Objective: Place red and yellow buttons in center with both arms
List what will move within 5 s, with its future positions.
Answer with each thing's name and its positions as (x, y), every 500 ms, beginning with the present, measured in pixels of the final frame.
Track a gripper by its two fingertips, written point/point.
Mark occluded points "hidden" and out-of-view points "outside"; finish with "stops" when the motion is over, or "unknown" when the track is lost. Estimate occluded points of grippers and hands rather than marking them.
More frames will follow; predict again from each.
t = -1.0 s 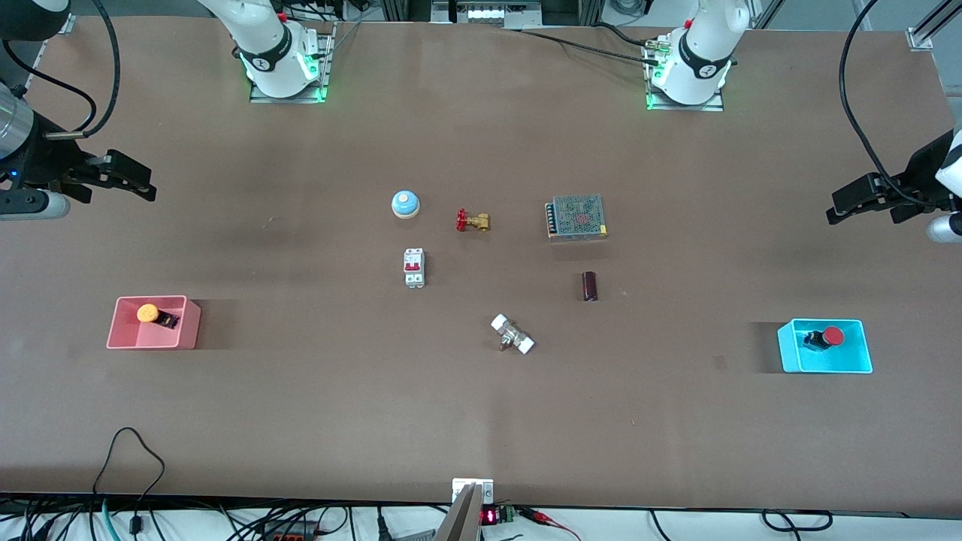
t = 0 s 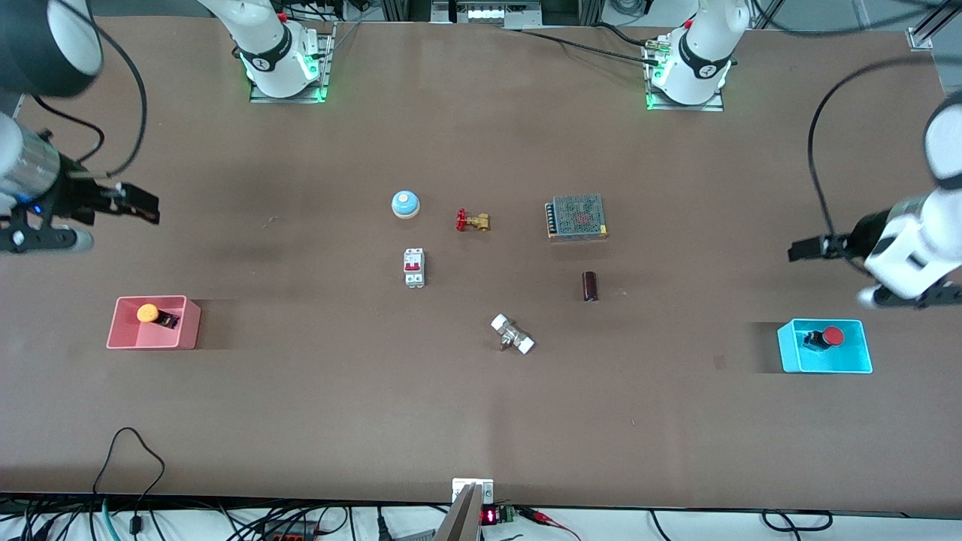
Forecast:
yellow push button: (156, 316) (156, 316) (156, 316) (156, 316) (156, 316) (156, 316) (153, 316) (149, 317) (149, 316) (219, 306) (288, 295)
red push button: (824, 338) (824, 338) (824, 338) (824, 338) (824, 338) (824, 338) (824, 338) (826, 338) (824, 336) (788, 311) (752, 286)
robot's left gripper: (790, 257)/(840, 255) (803, 303)/(848, 299) (802, 332)/(844, 329) (810, 338)/(853, 336) (807, 341)/(850, 343) (806, 341)/(846, 342) (802, 340)/(841, 341) (808, 341)/(827, 341) (818, 343)/(838, 344) (833, 306)/(856, 309) (739, 286)/(759, 286)
robot's right gripper: (95, 222)/(154, 221) (69, 296)/(125, 288) (91, 321)/(140, 315) (110, 319)/(155, 315) (123, 320)/(166, 316) (129, 321)/(168, 317) (140, 322)/(165, 318) (143, 322)/(162, 319) (119, 322)/(139, 318) (165, 288)/(187, 285) (276, 297)/(295, 297)

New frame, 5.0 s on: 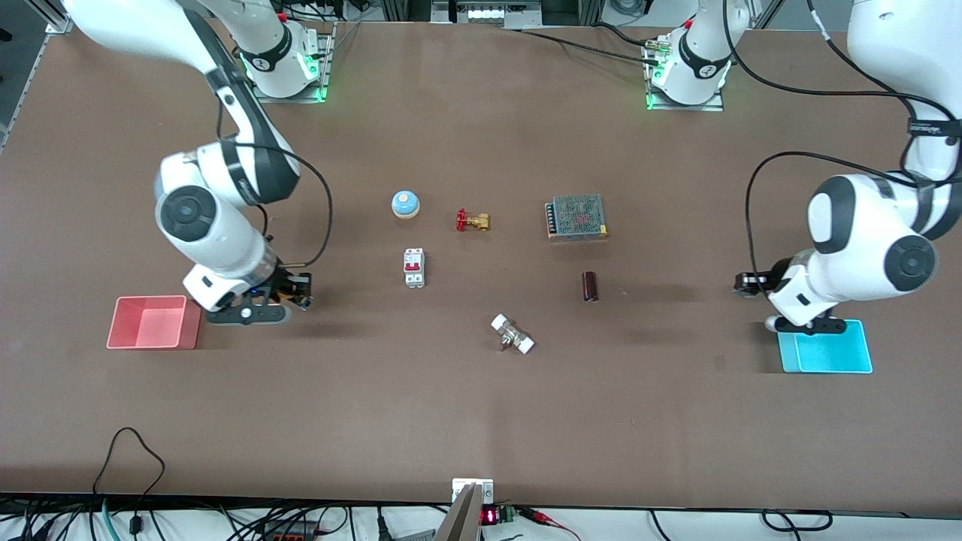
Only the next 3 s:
yellow push button: (295, 295) (302, 297) (309, 299) stops
red push button: (749, 284) (736, 284) (724, 284) (711, 284) stops
robot's left gripper: (735, 285)/(756, 286) (700, 284)/(718, 282) (698, 289)/(716, 285) (713, 289)/(752, 284) (783, 290)/(831, 285) (833, 245)/(891, 241) (825, 239)/(883, 236)
robot's right gripper: (280, 298)/(299, 297) (300, 303)/(318, 303) (306, 305)/(324, 304) (297, 306)/(332, 304) (263, 304)/(308, 308) (61, 193)/(124, 188) (71, 193)/(130, 189)

